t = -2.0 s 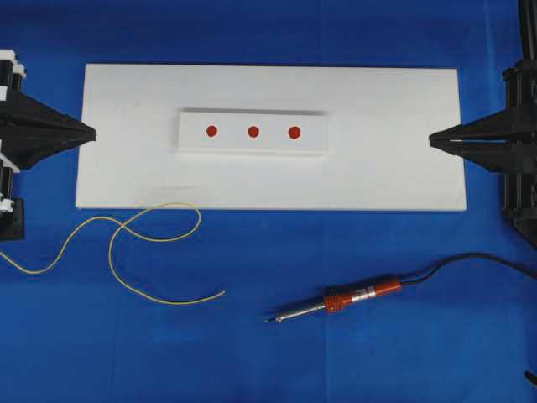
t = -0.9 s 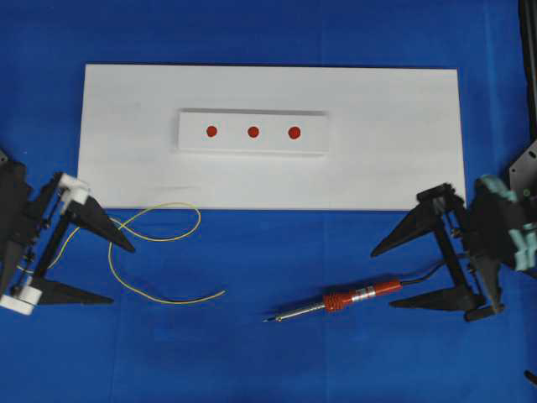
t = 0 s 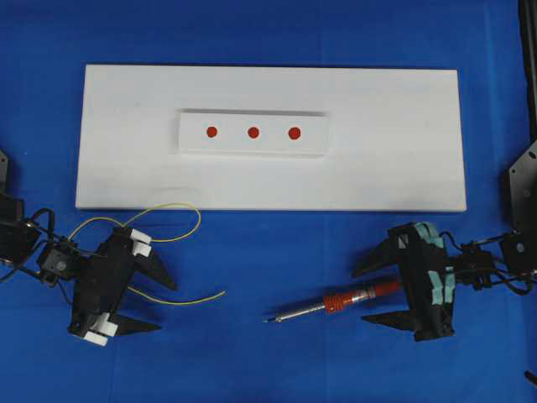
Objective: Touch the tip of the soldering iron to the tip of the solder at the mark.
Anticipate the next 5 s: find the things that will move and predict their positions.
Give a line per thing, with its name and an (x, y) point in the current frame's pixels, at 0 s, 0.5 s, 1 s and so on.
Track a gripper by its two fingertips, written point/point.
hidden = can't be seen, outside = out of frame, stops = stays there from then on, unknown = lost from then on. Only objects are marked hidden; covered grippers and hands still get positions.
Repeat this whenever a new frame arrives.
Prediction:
yellow solder wire: (116, 249) (116, 249) (116, 250) (117, 235) (119, 220) (120, 210) (121, 202) (117, 199) stops
red-handled soldering iron: (340, 301) (340, 302) (338, 306) (337, 262) (335, 217) (336, 181) (337, 150) (338, 133) (338, 133) (336, 131) (315, 130)
robot's left gripper: (173, 288)/(154, 332) (164, 302)/(160, 312) (160, 306)/(158, 310) (141, 297)/(139, 303) (163, 232)/(162, 237) (183, 157)/(184, 162) (192, 148)/(193, 153) (177, 151)/(178, 156) (174, 156)/(174, 160) (168, 154)/(169, 158) (169, 154)/(170, 159)
robot's right gripper: (367, 320)/(360, 273) (355, 310)/(352, 292) (352, 311)/(351, 304) (361, 309)/(360, 302) (350, 245)/(350, 238) (349, 161)/(351, 155) (349, 143)/(351, 137) (349, 142)/(351, 136) (349, 142)/(351, 135) (349, 142)/(351, 135) (325, 138)/(327, 132)

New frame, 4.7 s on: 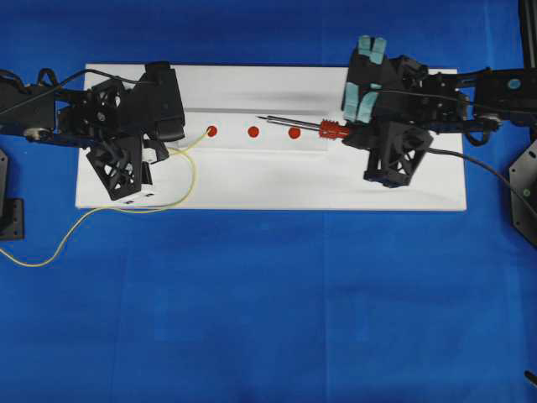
yellow solder wire: (113, 199) (113, 199) (113, 199) (113, 199) (113, 199) (113, 199) (113, 199) (113, 199) (113, 199) (111, 198) (103, 196)
red-handled soldering iron: (334, 130) (302, 131) (283, 136) (282, 140) (282, 138) (281, 138) (281, 138) (281, 138) (281, 138) (281, 138) (289, 136)
robot's left gripper: (169, 154)/(170, 159) (169, 154)/(170, 159) (167, 156)/(168, 160) (167, 156)/(168, 160) (167, 157)/(168, 161) (167, 157)/(167, 162) (168, 160)/(168, 165) (168, 161)/(168, 165) (168, 161)/(169, 165) (165, 157)/(166, 161) (140, 150)/(141, 155)
robot's right gripper: (343, 140)/(345, 134) (309, 136)/(311, 130) (294, 143)/(295, 136) stops

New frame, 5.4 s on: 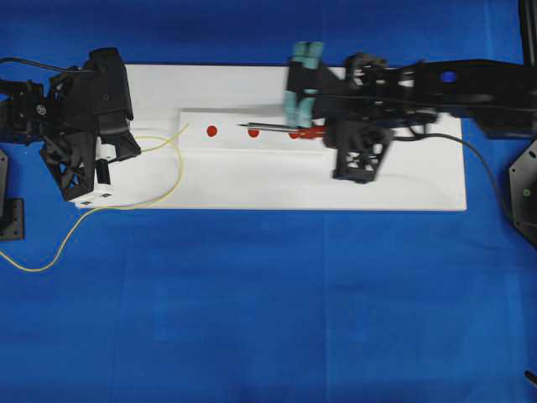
yellow solder wire: (102, 196) (110, 194) (117, 193) stops
red-handled soldering iron: (311, 133) (321, 133) (330, 133) (332, 133) (332, 138) (327, 140) stops
robot's left gripper: (141, 150)/(141, 155) (154, 150)/(155, 155) (205, 152)/(205, 157) (217, 155)/(218, 160) stops
robot's right gripper: (328, 139)/(330, 132) (346, 139)/(348, 132) (346, 139)/(347, 132) (346, 140)/(348, 133) (345, 144)/(347, 137) (339, 147)/(341, 140) stops

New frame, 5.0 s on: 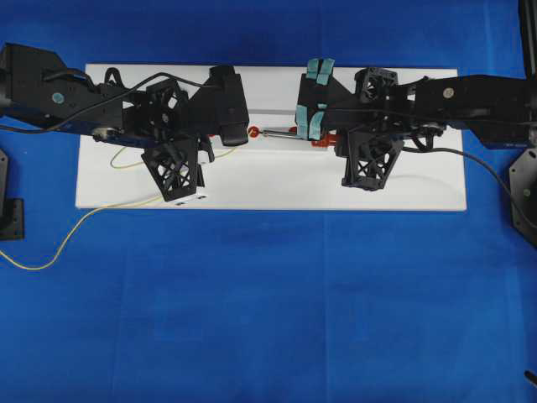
yellow solder wire: (121, 193) (119, 193) (115, 194) (110, 194) (112, 194) (125, 193) (140, 195) stops
red-handled soldering iron: (325, 140) (325, 140) (329, 138) (335, 134) (375, 133) (381, 134) (378, 135) (377, 137) (373, 140) (367, 143) (365, 145)
robot's left gripper: (216, 157)/(217, 161) (215, 156)/(216, 161) (173, 146)/(173, 151) (167, 144)/(168, 149) (169, 145)/(170, 150) (226, 155)/(227, 159) (263, 164)/(264, 169) (263, 157)/(264, 161) (254, 159)/(255, 164) stops
robot's right gripper: (337, 147)/(339, 141) (337, 147)/(339, 140) (337, 147)/(339, 141) (350, 141)/(352, 134) (393, 144)/(396, 137) (394, 143)/(396, 137) (391, 144)/(393, 137) (391, 146)/(393, 140) (385, 149)/(387, 142) (380, 153)/(383, 147) (378, 154)/(380, 148)

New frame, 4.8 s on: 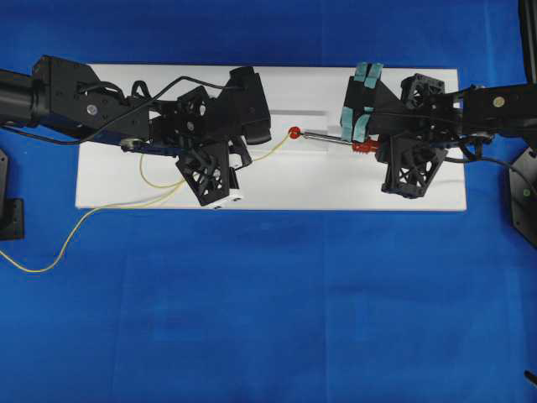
yellow solder wire: (139, 195) (140, 196) (140, 196) (140, 196) (140, 196) (140, 196) (140, 196) (127, 196) (117, 196) (113, 196) (112, 199)
red-handled soldering iron: (366, 145) (365, 145) (365, 145) (365, 145) (365, 145) (365, 145) (364, 145) (364, 145) (364, 144) (384, 136) (386, 152)
robot's left gripper: (253, 160)/(254, 164) (255, 162)/(256, 166) (255, 162)/(256, 166) (254, 162)/(255, 166) (254, 164)/(255, 168) (254, 164)/(255, 168) (254, 164)/(255, 168) (228, 160)/(229, 165) (177, 152)/(178, 157) (173, 153)/(173, 158) (176, 164)/(176, 169)
robot's right gripper: (378, 154)/(380, 148) (378, 154)/(380, 148) (378, 154)/(380, 148) (378, 154)/(380, 148) (378, 154)/(380, 148) (378, 154)/(380, 148) (376, 154)/(379, 148) (376, 154)/(378, 148) (376, 154)/(378, 148) (403, 145)/(405, 138) (400, 150)/(402, 143)

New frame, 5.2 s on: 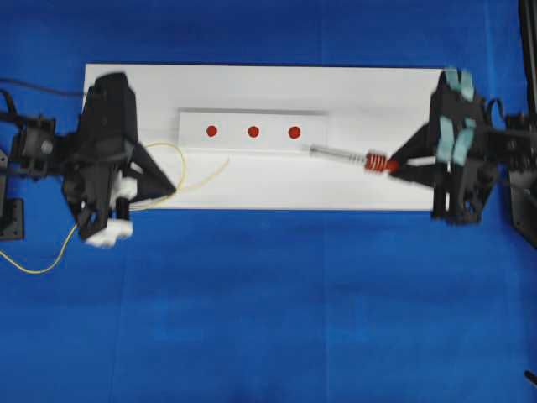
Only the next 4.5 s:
yellow solder wire: (112, 201) (116, 238) (117, 249) stops
red-handled soldering iron: (380, 164) (356, 244) (344, 287) (341, 298) stops
robot's left gripper: (175, 192)/(175, 197) (170, 280)/(169, 285) (182, 307)/(181, 312) (184, 294)/(180, 316) (168, 274)/(160, 317) (145, 181)/(139, 229) (105, 121)/(106, 167) (84, 127)/(84, 171) stops
robot's right gripper: (391, 178)/(393, 171) (370, 255)/(369, 247) (354, 301)/(353, 294) (355, 303)/(354, 293) (348, 316)/(339, 262) (344, 206)/(345, 145) (384, 125)/(396, 67) (408, 138)/(419, 87) stops

